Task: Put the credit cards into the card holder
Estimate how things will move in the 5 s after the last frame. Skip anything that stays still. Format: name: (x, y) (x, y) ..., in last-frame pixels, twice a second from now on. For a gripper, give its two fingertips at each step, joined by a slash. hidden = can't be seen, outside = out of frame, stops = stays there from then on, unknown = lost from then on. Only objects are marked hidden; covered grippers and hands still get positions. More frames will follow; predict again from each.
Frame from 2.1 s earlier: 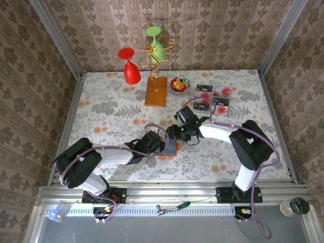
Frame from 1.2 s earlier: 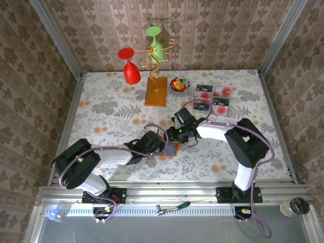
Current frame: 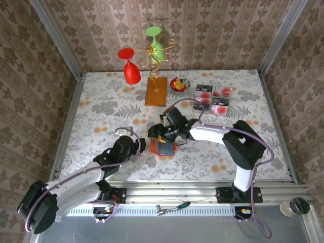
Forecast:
robot's left gripper: (132, 140)/(142, 139) (130, 142)/(140, 141) (135, 145)/(145, 145) (136, 149)/(146, 149) (135, 149)/(146, 148) (135, 147)/(147, 146) (137, 146)/(148, 146) (137, 147)/(148, 147) stops
robot's right gripper: (149, 136)/(157, 139) (146, 137)/(154, 141) (146, 136)/(154, 140) (146, 136)/(154, 140) (157, 140)/(158, 140) (155, 142)/(156, 142) (155, 142)/(156, 142) (158, 139)/(163, 139) (172, 146)/(181, 145) (181, 145)/(182, 145) (179, 143)/(184, 143)

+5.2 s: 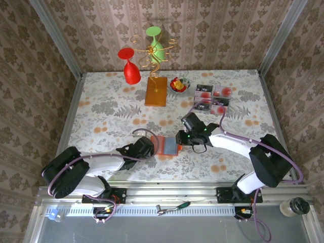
clear acrylic card stand: (212, 100) (212, 100) (212, 100) (212, 100) (212, 100) (212, 100) (212, 100) (212, 100) (212, 100) (211, 102) (204, 107)
black VIP credit card: (221, 103) (221, 103) (221, 103) hidden hidden hidden hidden (221, 103) (221, 103) (219, 105) (209, 113)
robot's right gripper: (177, 140)/(182, 140) (162, 139)/(163, 139) (161, 143)/(162, 143) (159, 142)/(163, 142) (182, 113)/(191, 115) (222, 102)/(231, 107) (227, 93)/(235, 101) (237, 85)/(239, 89) (228, 81)/(229, 84) (221, 91)/(222, 94) (213, 101)/(214, 103)

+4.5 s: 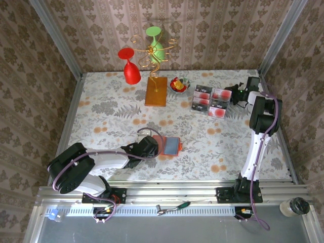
clear acrylic card stand: (211, 102) (204, 107) (197, 112) stops
black VIP credit card: (219, 105) (209, 113) (198, 121) (198, 121) (198, 121) (198, 121) (198, 121) (198, 121) (194, 117) (180, 120) (164, 137)
robot's right gripper: (221, 91)/(222, 94) (213, 101)/(214, 103) (207, 112)/(207, 115) (209, 95)/(216, 98) (194, 114)/(203, 112) (198, 117)/(204, 114) (200, 116)/(202, 115) (200, 117)/(202, 116) (199, 112)/(199, 112) (181, 117)/(181, 117) (165, 134)/(165, 134)

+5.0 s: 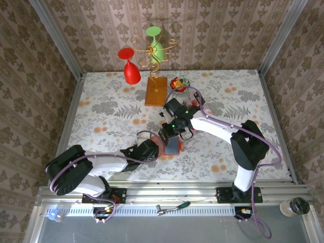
robot's right gripper: (165, 134)/(165, 134) (165, 137)/(166, 137) (166, 140)/(167, 140) (166, 140)/(167, 140) (166, 138)/(166, 138) (169, 138)/(169, 138) (168, 135)/(168, 135) (170, 137)/(170, 137) (169, 138)/(170, 138) (168, 140)/(169, 140) (168, 141)/(169, 141)

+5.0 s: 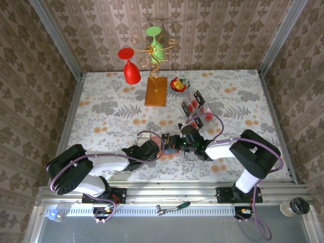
black VIP credit card: (167, 141) (167, 143) (168, 145) (168, 145) (167, 145) (167, 146) (166, 146) (164, 146) (163, 146) (160, 146) (158, 147)
robot's left gripper: (141, 147)/(153, 148) (141, 147)/(153, 148) (141, 147)/(153, 148) (141, 147)/(153, 148) (141, 147)/(153, 148) (141, 147)/(153, 148) (141, 148)/(153, 148) (141, 147)/(153, 148) (141, 147)/(153, 148) (134, 147)/(146, 146) (134, 148)/(146, 147)
robot's right gripper: (168, 141)/(169, 141) (169, 143)/(170, 143) (169, 144)/(170, 144) (170, 145)/(170, 145) (169, 145)/(169, 145) (165, 145)/(169, 146) (170, 143)/(172, 143) (169, 143)/(169, 143) (165, 144)/(166, 144) (164, 143)/(165, 143) (160, 144)/(161, 144)

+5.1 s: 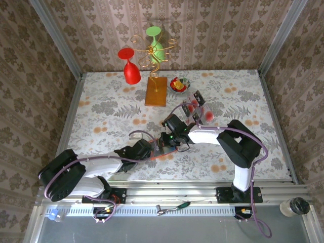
robot's right gripper: (160, 144)/(161, 144) (162, 144)/(162, 144) (160, 149)/(160, 149) (159, 150)/(159, 150) (159, 144)/(160, 144) (157, 142)/(158, 142) (158, 142)/(159, 142) (159, 142)/(159, 142) (157, 144)/(157, 144) (159, 137)/(164, 137) (174, 141)/(181, 140)

